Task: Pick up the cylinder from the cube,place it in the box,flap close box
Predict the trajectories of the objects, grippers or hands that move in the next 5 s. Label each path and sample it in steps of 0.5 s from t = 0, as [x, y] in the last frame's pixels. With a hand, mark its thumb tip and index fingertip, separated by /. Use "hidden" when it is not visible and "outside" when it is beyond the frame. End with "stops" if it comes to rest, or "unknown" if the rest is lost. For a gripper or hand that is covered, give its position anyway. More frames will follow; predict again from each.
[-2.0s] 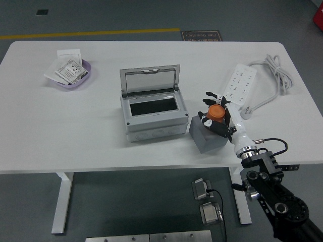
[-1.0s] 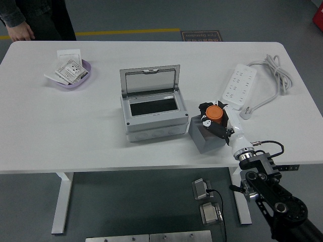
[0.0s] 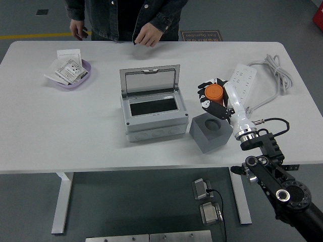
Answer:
orange cylinder: [214, 97] [196, 80] [167, 89] [160, 90] [160, 95] [163, 94] [163, 95] [163, 96] [167, 100] [167, 104] [166, 105]
white and black robot hand: [201, 96]/[198, 87] [180, 81]/[177, 72] [154, 93]/[149, 88] [147, 95]/[142, 90] [147, 101]/[142, 97] [150, 102]/[145, 97] [150, 102]/[146, 98] [147, 101]/[144, 96] [146, 104]/[145, 93] [143, 104]/[143, 90] [132, 106]/[135, 91]
human hand on the left: [87, 34]/[81, 40] [107, 33]/[104, 37] [134, 47]/[133, 59] [141, 69]/[141, 80] [144, 71]/[144, 84] [145, 69]/[145, 83] [145, 68]/[147, 82] [145, 68]/[145, 81] stops
human hand on the right: [138, 38]/[135, 43] [148, 63]/[149, 70] [150, 66]/[154, 72] [151, 66]/[155, 76] [150, 66]/[155, 78] [151, 65]/[155, 79] [150, 65]/[155, 80] [152, 65]/[156, 81] stops

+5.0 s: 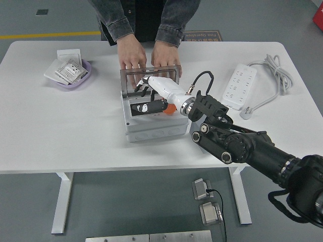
orange cylinder: [166, 105] [167, 105] [158, 107] [149, 115] hidden hidden hidden hidden hidden hidden hidden
transparent hinged box lid: [150, 81] [150, 81] [150, 82] [150, 82] [150, 82] [150, 82] [151, 82] [151, 84] [152, 87] [153, 92] [154, 98]
white and black robot hand: [132, 106]/[135, 91] [129, 107]/[133, 89] [137, 93]/[141, 74] [138, 79]/[143, 60] [146, 70]/[153, 52] [157, 74]/[164, 58] [161, 81]/[168, 65] [160, 85]/[165, 66] [153, 90]/[157, 71] [145, 98]/[148, 78] [142, 107]/[144, 87]
human hand on the left: [146, 67]/[144, 79] [146, 67]/[144, 79] [145, 66]/[143, 77] [145, 66]/[143, 76] [145, 66]/[143, 76] [145, 66]/[143, 76] [142, 66]/[142, 76] [141, 66]/[141, 76] [142, 66]/[140, 75] [143, 65]/[141, 74] [119, 55]/[117, 64]
human hand on the right: [152, 65]/[156, 82] [152, 63]/[157, 82] [185, 89]/[179, 104] [174, 68]/[174, 80] [159, 64]/[163, 83] [152, 65]/[158, 87] [149, 68]/[157, 88] [147, 67]/[157, 88] [148, 65]/[156, 87] [150, 64]/[155, 84] [149, 66]/[155, 84]

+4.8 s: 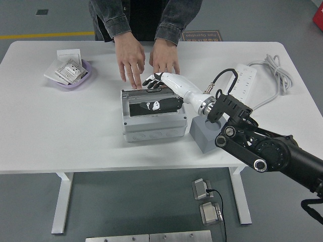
transparent hinged box lid: [153, 95] [154, 101] [155, 106] stops
white and black robot hand: [140, 105]/[142, 85] [144, 109]/[147, 90] [147, 112]/[150, 93] [153, 104]/[157, 84] [178, 85]/[184, 65] [222, 63]/[231, 47] [275, 51]/[284, 41] [311, 52]/[319, 46] outside outside outside
human hand on the left: [144, 65]/[142, 74] [81, 42]/[79, 48] [30, 24]/[28, 28] outside outside outside outside outside outside outside outside
human hand on the right: [151, 65]/[155, 83] [147, 68]/[155, 85] [143, 72]/[155, 87] [102, 59]/[117, 62] [44, 37]/[62, 26] outside outside outside outside outside outside

